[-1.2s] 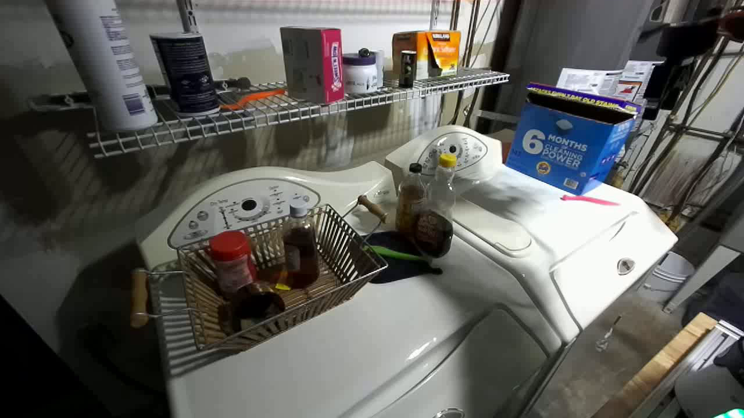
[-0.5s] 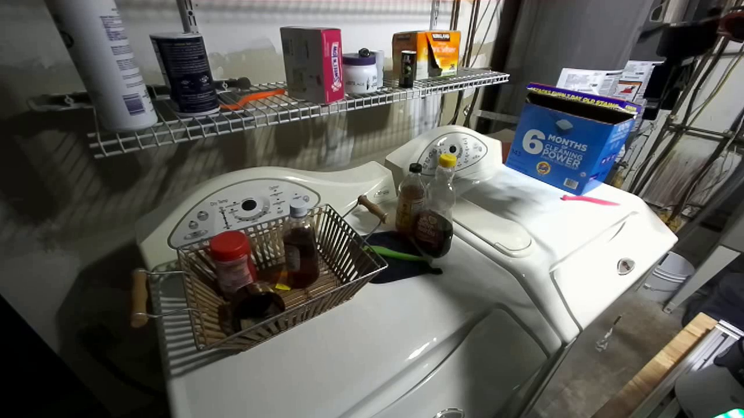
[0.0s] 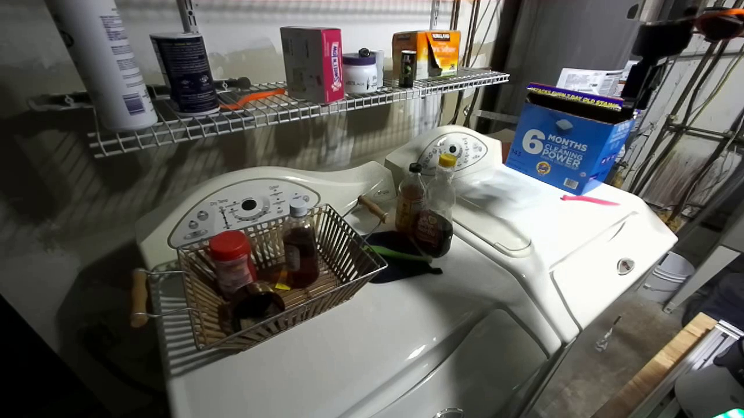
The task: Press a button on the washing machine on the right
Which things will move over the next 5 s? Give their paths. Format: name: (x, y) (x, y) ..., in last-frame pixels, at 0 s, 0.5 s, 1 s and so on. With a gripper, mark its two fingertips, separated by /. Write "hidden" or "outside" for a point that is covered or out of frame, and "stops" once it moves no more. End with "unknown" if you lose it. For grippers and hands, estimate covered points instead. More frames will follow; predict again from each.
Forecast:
gripper: (641, 108)/(626, 118) (562, 115)/(549, 123) (506, 135)/(499, 138) (481, 143)/(481, 143) (470, 148)/(470, 148) (468, 148)/(468, 148) (467, 152)/(467, 152) (461, 163)/(461, 163) (456, 163)/(456, 163) (453, 159)/(453, 159) (450, 159)/(450, 159)

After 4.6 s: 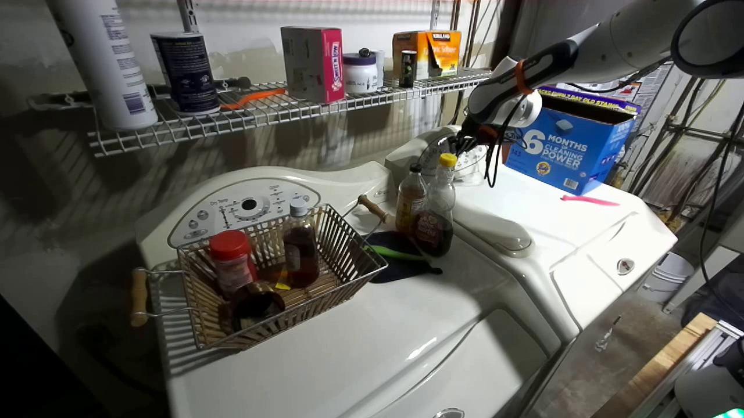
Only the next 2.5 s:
gripper: (452, 159)/(452, 159) (450, 159)/(450, 159) (450, 159)/(449, 159) (449, 159)/(449, 159) (462, 158)/(459, 159) (500, 158)/(488, 161)

